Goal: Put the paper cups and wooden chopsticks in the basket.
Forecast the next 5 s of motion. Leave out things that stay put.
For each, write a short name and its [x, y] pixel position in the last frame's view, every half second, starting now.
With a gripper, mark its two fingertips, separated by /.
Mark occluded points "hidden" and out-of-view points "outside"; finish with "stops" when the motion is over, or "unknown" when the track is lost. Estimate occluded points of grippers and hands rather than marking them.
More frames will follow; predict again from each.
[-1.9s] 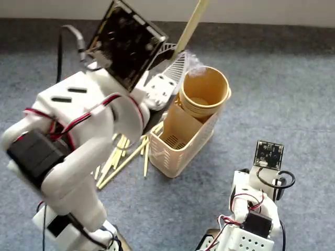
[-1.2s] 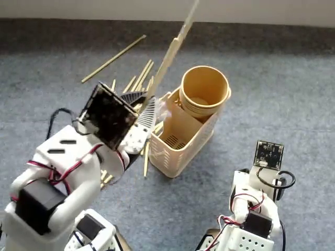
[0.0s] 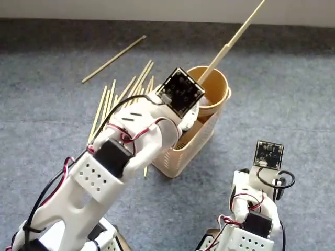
wooden chopstick: [199, 84] [179, 123] [175, 107] [175, 107] [175, 107] [175, 107] [175, 107] [163, 113] [168, 110] [176, 107] [176, 107]
wooden chopstick: [229, 46] [203, 118] [170, 132] [170, 132] [170, 132] [170, 132] [169, 131] [158, 131] [148, 122] [144, 119] [144, 123]
wooden chopstick: hidden hidden [128, 159] [128, 159] [128, 159] [128, 159] [130, 153] [121, 128] [114, 86] [143, 56] [193, 51]
wooden chopstick: hidden hidden [137, 116] [132, 162] [133, 162] [133, 162] [132, 163] [123, 132] [113, 90] [138, 68] [185, 67]
wooden chopstick: hidden hidden [121, 139] [121, 139] [121, 139] [121, 139] [121, 139] [119, 126] [117, 117] hidden hidden
wooden chopstick: hidden hidden [117, 146] [117, 146] [117, 146] [117, 146] [117, 146] [118, 134] [118, 128] hidden hidden
wooden chopstick: [147, 115] [147, 115] [147, 115] [147, 115] [147, 115] [147, 115] [147, 115] [147, 111] stops
wooden chopstick: [94, 127] [94, 127] [94, 127] [94, 127] hidden [94, 127] [94, 127] hidden [99, 118] hidden hidden
wooden chopstick: [112, 110] [112, 110] [112, 110] [112, 110] [112, 110] [112, 110] [112, 110] [83, 76] [68, 59] stops
wooden chopstick: [106, 119] [106, 119] [106, 119] [106, 119] [106, 119] [106, 119] [106, 119] [132, 84] [145, 66] hidden hidden
wooden chopstick: [128, 130] [128, 130] [128, 130] [128, 130] [128, 130] [128, 130] [128, 130] [125, 120] [121, 113] hidden hidden
left gripper: [193, 86]/[199, 92] [174, 104]/[183, 111] [93, 75]/[107, 76] [66, 111]/[77, 110] [83, 140]/[96, 142] [112, 146]/[130, 152] [126, 139]/[137, 144] [122, 117]/[129, 121] [115, 82]/[121, 85] [143, 51]/[151, 54] [194, 36]/[204, 40]

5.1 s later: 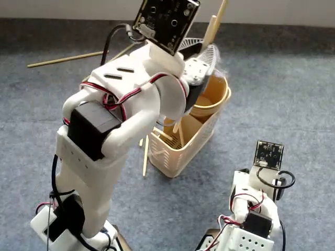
wooden chopstick: [144, 123] [144, 123] [144, 122] [143, 121] [142, 119] [149, 115] [153, 112] hidden hidden hidden hidden
wooden chopstick: [202, 58] [200, 92] [190, 124] [183, 127] [175, 129] stops
wooden chopstick: [194, 73] [197, 101] [201, 123] stops
wooden chopstick: hidden hidden hidden hidden [131, 94] [129, 97] [125, 100] [118, 101] [116, 99] [118, 94] [119, 89]
wooden chopstick: hidden hidden hidden hidden [116, 115] [117, 113] [116, 113] [111, 114] [110, 112] [111, 107] [113, 102]
wooden chopstick: hidden hidden hidden hidden [97, 118] hidden hidden [89, 125] stops
wooden chopstick: hidden [145, 66] hidden hidden [145, 66] [156, 67] [163, 68] stops
wooden chopstick: hidden hidden hidden hidden [120, 112] [120, 112] [119, 112] [114, 112] [112, 111] [111, 109] [110, 107]
left gripper: [204, 40]/[214, 45] [206, 52]/[214, 57] [186, 59]/[196, 66] [143, 78]/[160, 86] [99, 97]/[125, 106] [119, 89]/[140, 95] [124, 88]/[144, 93] [108, 98]/[130, 106] [104, 101]/[123, 109] [108, 100]/[120, 106] [111, 99]/[117, 104]

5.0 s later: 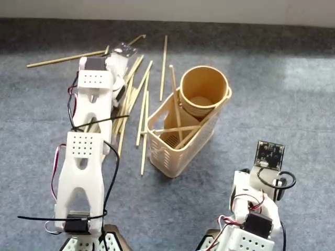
wooden chopstick: [119, 89] [118, 55] [167, 26] [197, 40] [203, 69] [206, 87] [194, 124] stops
wooden chopstick: [113, 102] [108, 71] [153, 48] [191, 60] [196, 92] [198, 114] [196, 127] stops
wooden chopstick: [115, 127] [115, 127] [115, 127] hidden hidden hidden [115, 127] [116, 124] [118, 106] [126, 88] [158, 72]
wooden chopstick: [89, 125] [79, 123] [79, 126] [81, 130] [81, 130] [82, 129] [84, 128] [80, 131] [62, 143] [46, 153] [41, 151]
wooden chopstick: [133, 95] [133, 95] [133, 95] hidden hidden hidden [133, 95] [134, 96] [138, 98] [141, 99] hidden
wooden chopstick: [110, 107] [94, 99] hidden [117, 198] stops
left gripper: [111, 99]/[117, 104] [110, 67]/[117, 70] [165, 26]/[175, 28] [207, 14]/[217, 18] [213, 35]/[223, 42] [199, 34]/[211, 42] [135, 33]/[151, 38] [94, 96]/[117, 105] [107, 95]/[121, 101] [125, 88]/[132, 92] [164, 60]/[172, 65]

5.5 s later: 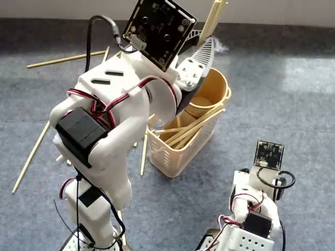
wooden chopstick: [173, 130] [173, 130] [173, 130] [173, 130] [173, 130] [172, 130] [167, 129] [144, 121] [140, 105] [134, 129] [113, 152]
wooden chopstick: [191, 55] [190, 94] [188, 133] [188, 136] [188, 138] [188, 139] [188, 138] [190, 134] [193, 128] stops
wooden chopstick: [145, 133] [145, 133] [145, 133] [145, 133] [145, 133] [145, 131] [142, 119] [120, 78] [123, 35] [178, 30] [213, 37]
wooden chopstick: [142, 108] [144, 110] [147, 112] [148, 112] [150, 111] [151, 111] [146, 110] [120, 78] [122, 45] [175, 34] [204, 42]
wooden chopstick: hidden hidden [147, 116] [147, 115] [148, 113] [148, 112] [141, 112] [132, 100] [129, 95] hidden hidden
wooden chopstick: [117, 196] [117, 196] [117, 196] [117, 196] [117, 196] [116, 196] [110, 196] stops
left gripper: [203, 32]/[211, 37] [200, 30]/[211, 36] [197, 28]/[210, 36] [176, 57]/[188, 64] [155, 86]/[166, 92] [139, 110]/[148, 115] [140, 111]/[147, 115] [116, 83]/[122, 87] [124, 42]/[132, 45] [175, 31]/[183, 35] [202, 39]/[211, 44]

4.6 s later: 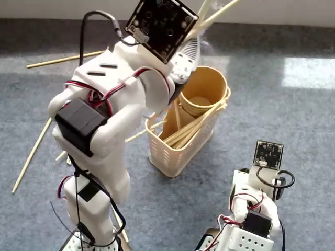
beige plastic basket: [186, 131] [186, 131] [186, 131] [186, 131] [186, 131] [186, 131] [186, 131] [186, 131] [186, 131] [188, 132] [193, 136]
stack of paper cups: [204, 92] [204, 92] [204, 92] [204, 92] [204, 92] [204, 92] [204, 92] [204, 92] [204, 92] [207, 94] [218, 101]
wooden chopstick: [176, 106] [176, 106] [176, 106] [176, 106] [176, 106] [176, 106] [176, 106] [176, 106] [176, 106] [179, 108] [189, 113]
wooden chopstick: [131, 139] [109, 155] stops
wooden chopstick: [202, 122] [202, 122] [202, 122] [202, 122] [202, 122] [202, 122] [202, 122] [202, 122] [202, 122] [204, 125] [211, 134]
wooden chopstick: [194, 124] [194, 124] [194, 124] [194, 124] [194, 124] [194, 124] [194, 124] [194, 124] [194, 124] [196, 126] [205, 133]
wooden chopstick: [196, 127] [196, 127] [196, 127] [196, 127] [196, 127] [196, 127] [196, 127] [196, 127] [196, 127] [199, 129] [208, 135]
wooden chopstick: [194, 125] [194, 125] [194, 125] [194, 125] [194, 125] [194, 125] [194, 125] [194, 125] [194, 125] [197, 128] [206, 135]
wooden chopstick: [194, 32] [217, 38] [220, 39] [208, 107] [191, 117] [191, 117] [191, 117] [191, 117] [191, 117] [194, 122] [206, 138]
wooden chopstick: [191, 34] [207, 44] [209, 44] [193, 125] [198, 124] [198, 124] [198, 124] [198, 124] [198, 124] [200, 128] [202, 135]
wooden chopstick: [35, 150] [35, 150] [35, 150] [35, 150] [35, 150] [35, 150] [35, 150] [35, 149] hidden hidden [191, 80]
left gripper: [188, 33]/[197, 37] [206, 40]/[214, 45] [205, 45]/[213, 50] [208, 45]/[219, 52] [137, 23]/[151, 26] [56, 103]/[76, 107] [41, 128]/[57, 131] [46, 106]/[53, 108] [73, 59]/[80, 61] [180, 30]/[188, 32] [210, 46]/[218, 51]

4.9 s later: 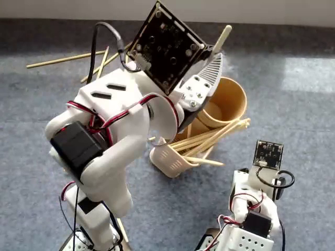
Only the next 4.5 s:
beige plastic basket: [195, 137] [187, 132] stops
stack of paper cups: [221, 103] [207, 94] [203, 92] stops
wooden chopstick: [192, 115] [180, 108] [176, 106] stops
wooden chopstick: [214, 137] [204, 126] [202, 122] stops
wooden chopstick: [207, 134] [198, 127] [195, 124] stops
wooden chopstick: [210, 138] [200, 129] [196, 127] stops
wooden chopstick: [208, 137] [199, 128] [196, 125] stops
wooden chopstick: [209, 141] [189, 125] [168, 117] [169, 114] stops
wooden chopstick: [210, 140] [173, 116] [165, 111] stops
wooden chopstick: [193, 81] [186, 77] [179, 88] [157, 115] stops
wooden chopstick: hidden hidden hidden [129, 95] [129, 95] [129, 95] [127, 95] [120, 86] [134, 52] [189, 47]
left gripper: [213, 48]/[221, 53] [203, 40]/[211, 46] [194, 36]/[202, 40] [140, 29]/[154, 33] [95, 95]/[116, 103] [104, 103]/[126, 113] [114, 101]/[126, 107] [114, 90]/[120, 95] [133, 48]/[141, 51] [201, 26]/[210, 32]

